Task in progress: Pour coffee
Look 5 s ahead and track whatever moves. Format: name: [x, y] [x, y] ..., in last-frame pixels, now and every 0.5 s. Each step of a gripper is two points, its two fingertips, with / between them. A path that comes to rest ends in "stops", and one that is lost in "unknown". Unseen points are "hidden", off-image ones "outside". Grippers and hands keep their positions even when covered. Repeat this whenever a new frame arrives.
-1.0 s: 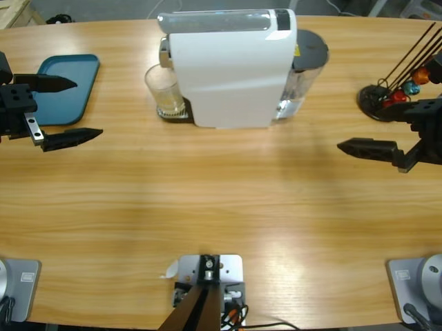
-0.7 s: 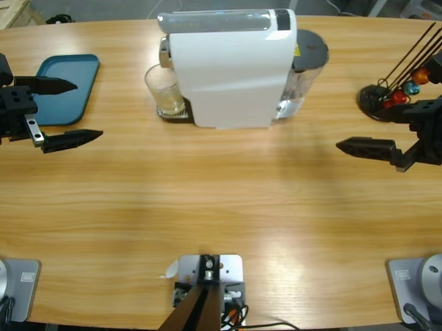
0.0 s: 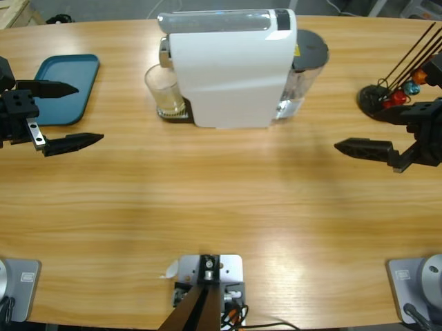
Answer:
clear glass cup: [165, 89] [165, 87] [165, 85] [165, 85] [166, 86] [166, 86] [166, 88] [165, 91] [95, 67] [66, 66] [55, 71]
robot's left gripper: [59, 87]/[82, 135] [80, 78]/[100, 127] [102, 69]/[117, 112] [122, 62]/[134, 100] [137, 49]/[149, 84] [149, 53]/[159, 86] [158, 64]/[164, 86] [160, 72]/[161, 78] [82, 44]/[86, 48] [29, 49]/[36, 50] [24, 58]/[57, 64]
robot's right gripper: [354, 142]/[392, 113] [352, 140]/[391, 112] [353, 142]/[392, 114] [345, 144]/[384, 116] [340, 139]/[380, 114] [345, 130]/[386, 107] [350, 127]/[391, 104] [352, 126]/[393, 103] [349, 127]/[390, 104] [348, 134]/[387, 111] [346, 135]/[386, 112]

